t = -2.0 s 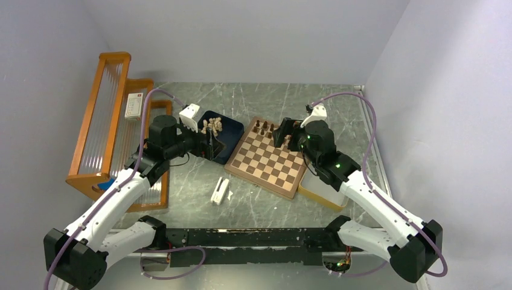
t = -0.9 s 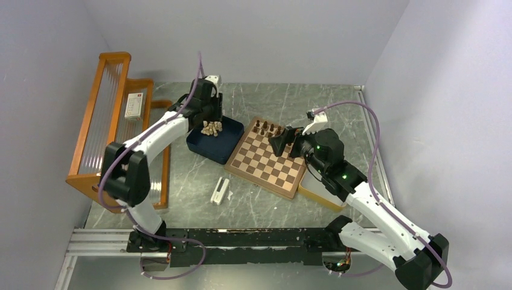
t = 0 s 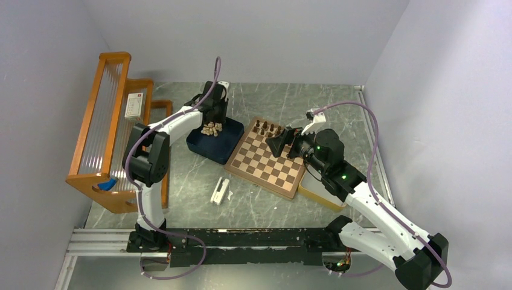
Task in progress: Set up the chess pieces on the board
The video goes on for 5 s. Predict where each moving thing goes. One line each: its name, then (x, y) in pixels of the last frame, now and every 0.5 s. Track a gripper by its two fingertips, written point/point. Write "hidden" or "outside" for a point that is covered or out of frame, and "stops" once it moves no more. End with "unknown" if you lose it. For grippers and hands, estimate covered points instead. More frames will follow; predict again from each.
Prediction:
robot's left gripper: (219, 118)/(224, 119) (219, 121)/(223, 122) (219, 122)/(222, 122) (220, 123)/(220, 123) (220, 118)/(220, 118) (229, 119)/(229, 119) (251, 146)/(251, 146) (270, 174)/(271, 174) (270, 173)/(270, 174) (270, 172)/(270, 172) (269, 169)/(270, 169)
robot's right gripper: (267, 139)/(287, 135) (268, 139)/(288, 136) (268, 139)/(288, 136) (269, 140)/(289, 137) (269, 140)/(289, 137) (274, 140)/(295, 139) (290, 135)/(312, 137) (305, 132)/(328, 137) stops

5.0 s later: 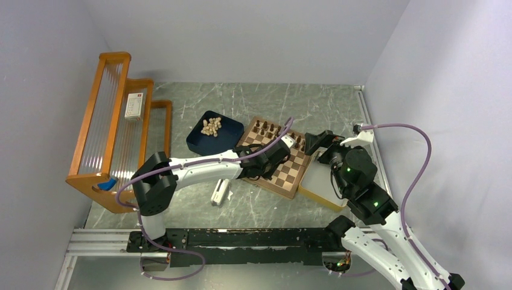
robot's left gripper: (269, 169)/(270, 169) (268, 169)/(268, 169) (269, 169)/(269, 169) (268, 169)/(270, 170) (267, 168)/(270, 170) (264, 171)/(269, 174) (263, 173)/(270, 179) stops

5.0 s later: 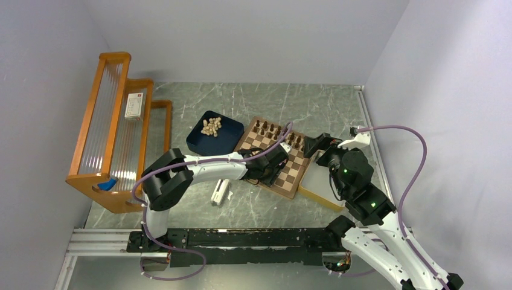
robot's left gripper: (264, 175)/(272, 181) (264, 174)/(273, 180) (269, 161)/(283, 169) (249, 131)/(260, 135) (216, 110)/(223, 111) (213, 125)/(218, 126) (215, 131)/(219, 131) (216, 133)/(218, 134) (215, 134)/(217, 134) (215, 123)/(217, 123) (241, 142)/(243, 143)
robot's right gripper: (306, 136)/(329, 142) (306, 136)/(329, 142) (301, 135)/(324, 140) (300, 134)/(323, 138) (290, 136)/(313, 138) (286, 137)/(308, 139) stops

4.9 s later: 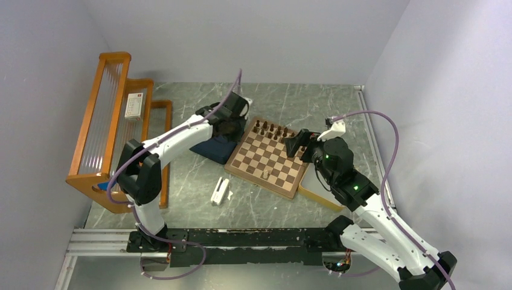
robot's left gripper: (239, 140)/(240, 140) (242, 151)/(244, 152) (243, 157)/(244, 158) (241, 158)/(243, 159) (240, 157)/(242, 158) (241, 156)/(243, 157) (239, 155)/(242, 157) (237, 154)/(244, 157) (245, 140)/(253, 143) (225, 113)/(232, 114) (206, 118)/(212, 118)
robot's right gripper: (286, 139)/(308, 141) (287, 141)/(309, 143) (288, 142)/(310, 144) (288, 142)/(311, 144) (288, 142)/(310, 145) (288, 141)/(310, 143) (288, 140)/(310, 143) (287, 141)/(309, 143) (286, 143)/(309, 145) (280, 148)/(301, 149) (275, 148)/(297, 148)

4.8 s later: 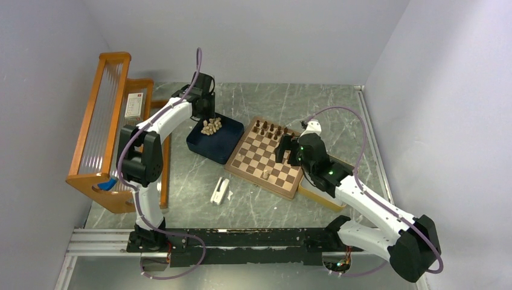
light wooden chess piece: (206, 123) (206, 123) (206, 123) (206, 123) (206, 123) (206, 123) hidden hidden hidden (216, 124) (230, 129)
robot's left gripper: (208, 117)/(214, 117) (205, 117)/(211, 118) (208, 120)/(213, 121) (207, 120)/(212, 120) (205, 120)/(211, 121) (206, 121)/(211, 122) (205, 122)/(210, 123) (206, 124)/(209, 125) (206, 119)/(209, 120) (211, 118)/(213, 118) (239, 140)/(241, 141)

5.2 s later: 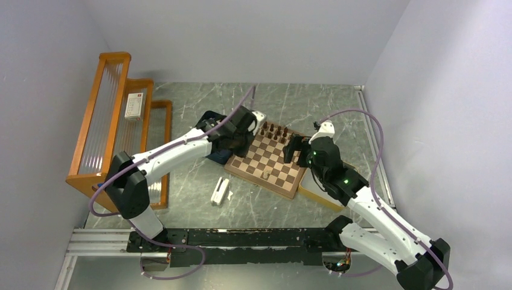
robot's left gripper: (245, 152)/(247, 153) (254, 167)/(256, 169) (256, 170)/(258, 172) (257, 169)/(260, 171) (258, 171)/(260, 172) (259, 170)/(261, 171) (257, 169)/(261, 172) (258, 167)/(264, 171) (263, 151)/(270, 155) (230, 122)/(238, 124) (199, 119)/(207, 119)

